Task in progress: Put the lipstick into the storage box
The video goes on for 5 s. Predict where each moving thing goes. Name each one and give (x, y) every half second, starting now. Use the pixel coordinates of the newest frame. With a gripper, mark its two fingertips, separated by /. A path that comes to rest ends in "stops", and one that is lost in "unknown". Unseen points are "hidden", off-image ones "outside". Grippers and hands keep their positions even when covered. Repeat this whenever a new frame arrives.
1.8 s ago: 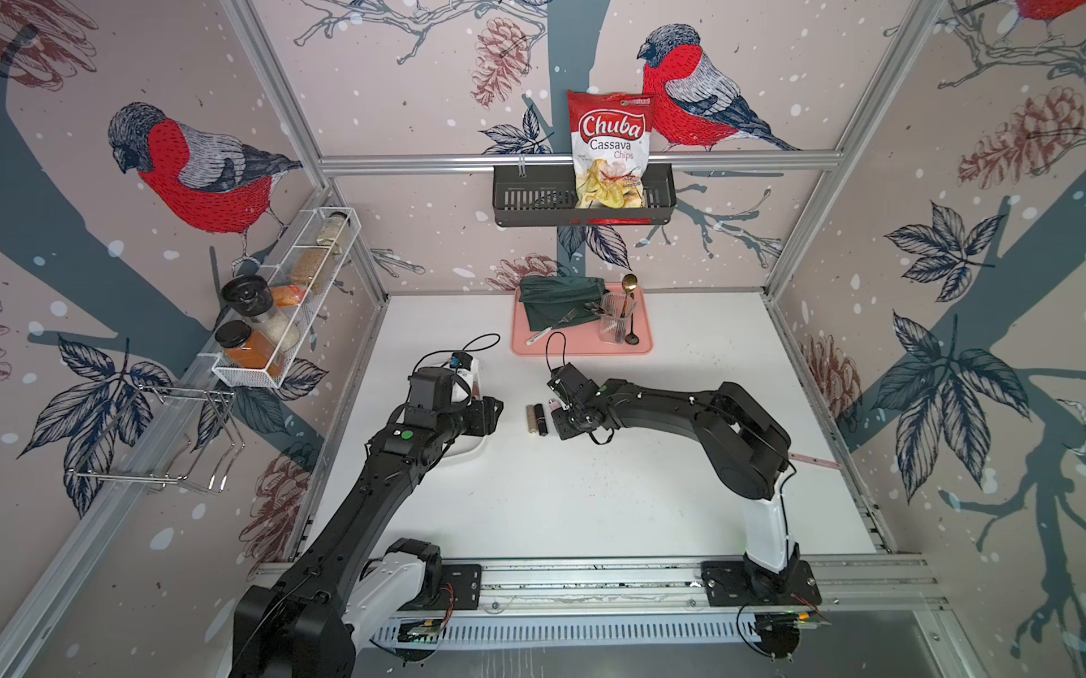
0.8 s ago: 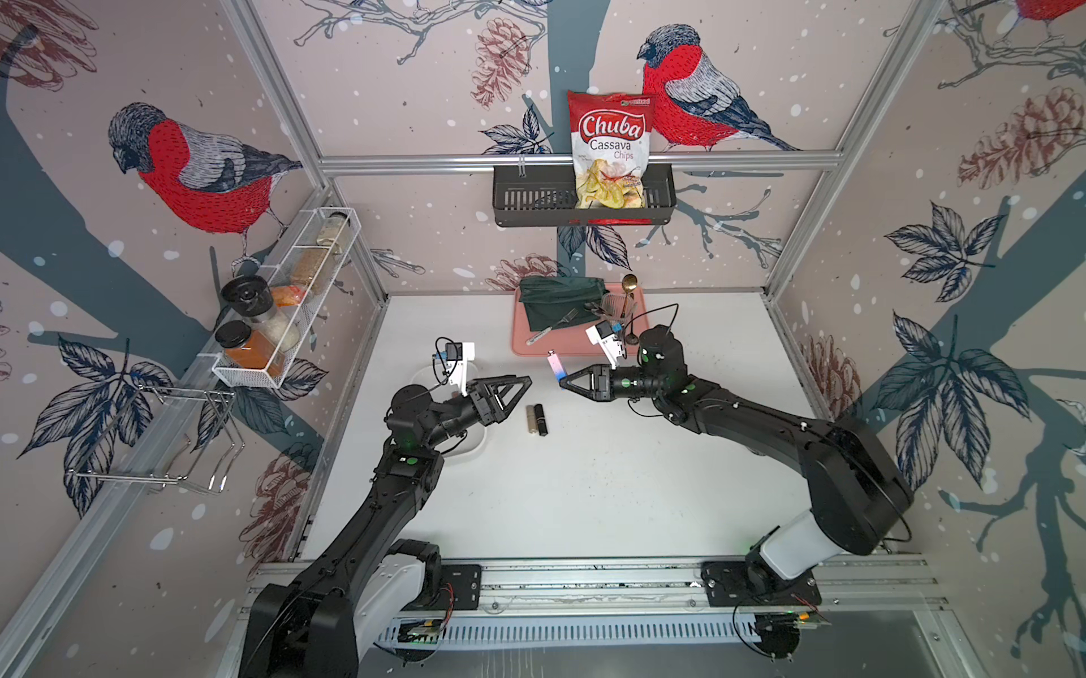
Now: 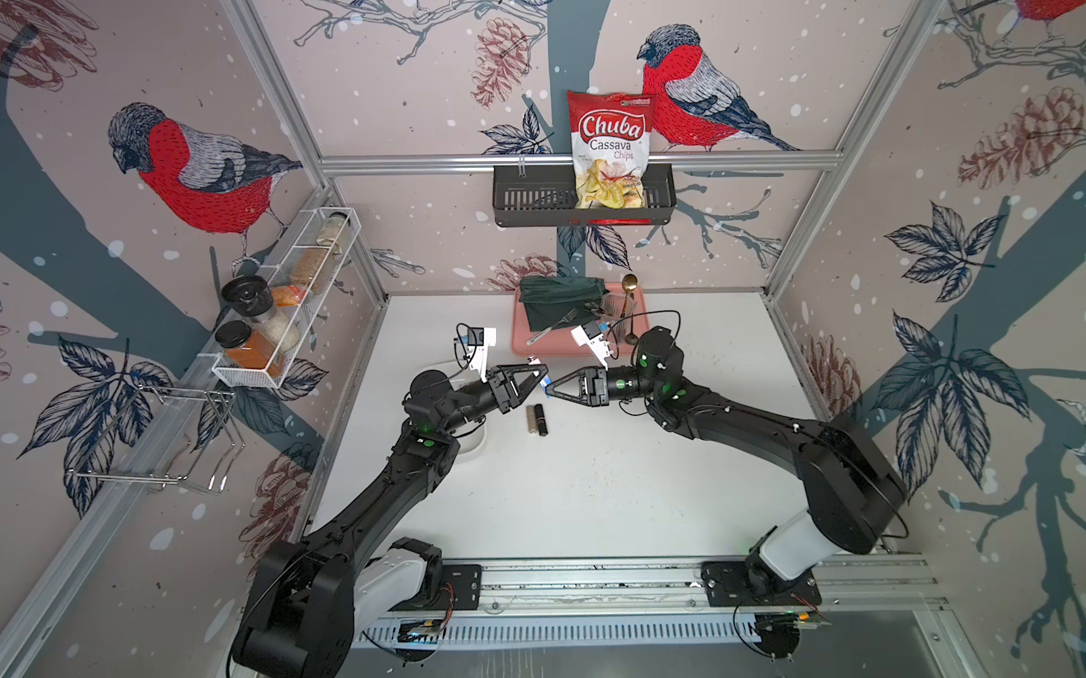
pink and blue lipstick: (541, 376) (545, 378) (463, 370) (453, 391) (446, 405) (451, 414) (451, 417) (451, 417) hidden hidden hidden
robot's left gripper: (541, 366)/(546, 368) (543, 368)/(546, 369) (456, 357)/(465, 355) (442, 392)/(451, 391) (442, 396)/(451, 394) (449, 406)/(458, 405) (439, 396)/(461, 391) (444, 391)/(469, 385) (446, 399)/(473, 395) stops
robot's right gripper: (547, 390)/(547, 389) (560, 375)/(560, 374) (573, 380)/(582, 376) (549, 414)/(563, 406) (551, 417)/(566, 408) (554, 416)/(569, 408) (551, 417)/(567, 409) (543, 429)/(562, 419) (540, 434)/(560, 423) (542, 430)/(559, 420) (553, 423)/(561, 419)

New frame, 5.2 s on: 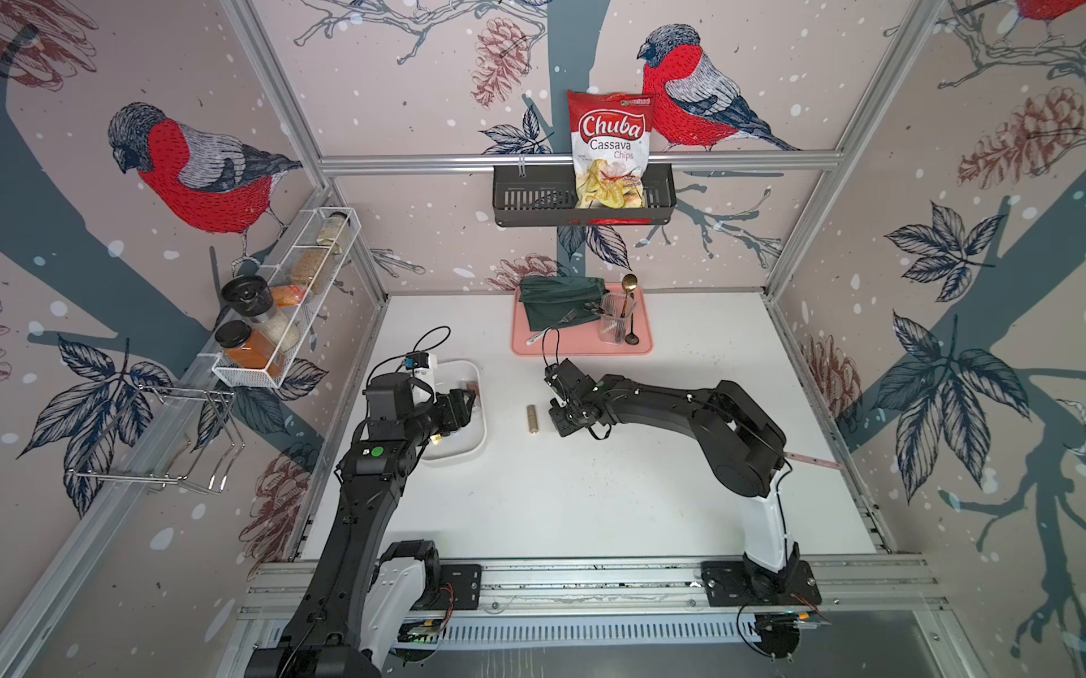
black lipstick: (557, 417) (538, 396) (525, 392) (516, 392) (516, 393) (497, 386) (468, 376) hidden (463, 401) stops
robot's left gripper: (447, 397)/(473, 393) (475, 398)/(493, 392) (495, 382)/(505, 382) (508, 384)/(516, 384) (515, 381)/(518, 382) (511, 374)/(515, 374) (439, 364)/(449, 363) (425, 370)/(435, 371) (426, 371)/(435, 373) (423, 370)/(443, 373) (431, 344)/(460, 342)
robot's right gripper: (559, 421)/(567, 416) (541, 406)/(548, 403) (521, 401)/(524, 398) (518, 405)/(520, 402) (517, 407)/(519, 404) (522, 398)/(527, 390) (550, 394)/(558, 386) (558, 410)/(567, 404) (567, 405)/(574, 399) (571, 405)/(579, 399) (542, 422)/(560, 415)

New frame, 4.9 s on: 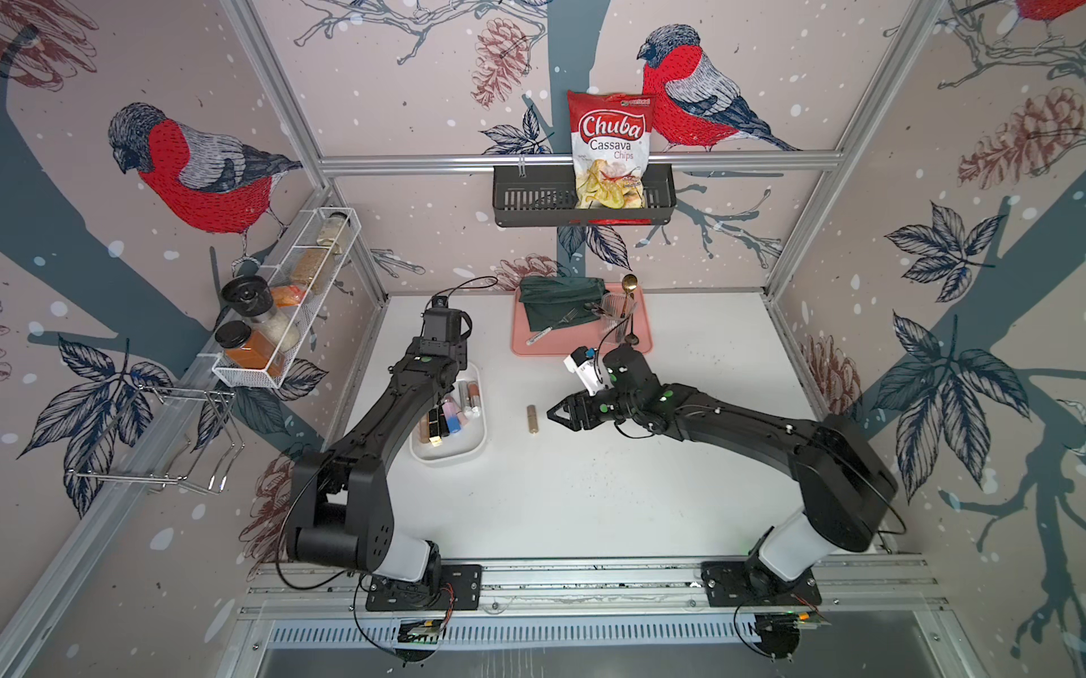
gold lipstick: (531, 419) (531, 419) hidden hidden hidden (543, 393) (533, 403) (535, 405) (535, 407) (473, 395) (468, 402)
robot's left gripper: (425, 346)/(453, 346) (457, 385)/(483, 381) (465, 398)/(489, 395) (465, 399)/(490, 396) (469, 397)/(493, 393) (507, 387)/(521, 383) (520, 385)/(533, 381) (533, 387)/(540, 385) (535, 386)/(540, 384) (466, 354)/(476, 354) (438, 360)/(446, 361)
robot's right gripper: (548, 415)/(564, 408) (526, 434)/(547, 423) (525, 424)/(543, 415) (529, 425)/(541, 418) (554, 420)/(563, 417) (540, 399)/(546, 396) (530, 407)/(534, 403) (528, 408)/(533, 403) (532, 405)/(543, 394) (576, 394)/(587, 385) (579, 405)/(589, 397)

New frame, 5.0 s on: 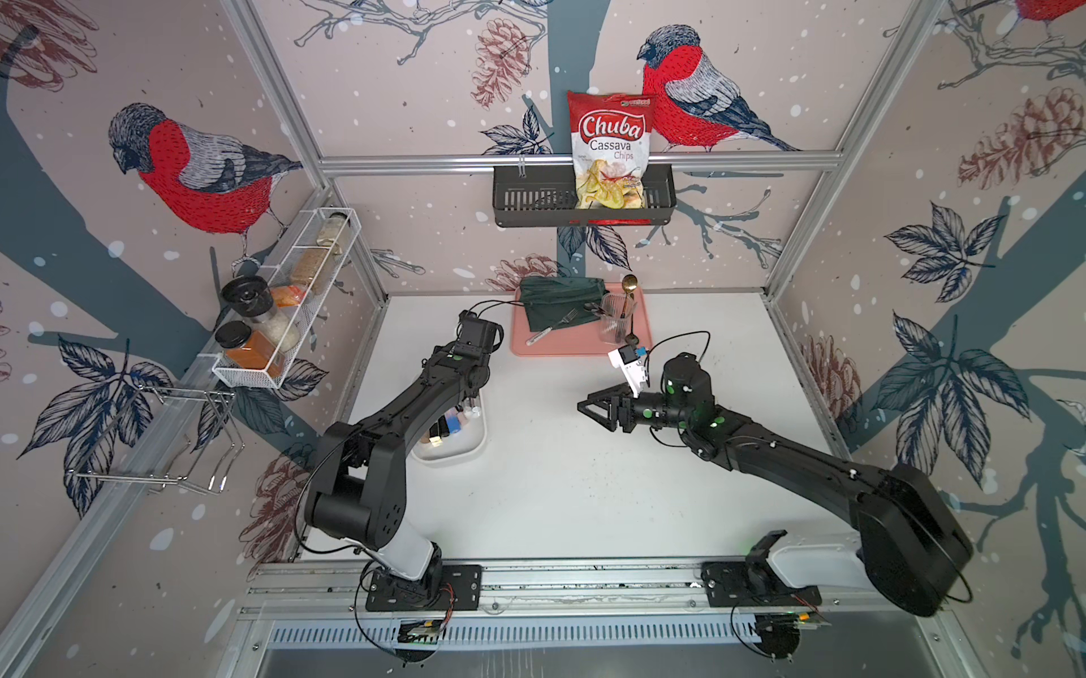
robot's left gripper: (438, 360)/(447, 361) (432, 361)/(440, 363) (434, 364)/(442, 366) (424, 352)/(445, 354) (423, 346)/(452, 342) (422, 359)/(463, 349) (395, 381)/(436, 368) (393, 389)/(434, 377) (399, 389)/(439, 379) (415, 391)/(455, 385) (414, 377)/(455, 371)
robot's right gripper: (579, 405)/(589, 397) (587, 400)/(598, 393) (594, 396)/(605, 390) (602, 394)/(612, 387) (644, 368)/(662, 366) (720, 366)/(746, 381) (726, 381)/(761, 389) (722, 387)/(758, 393) (717, 374)/(757, 379) stops

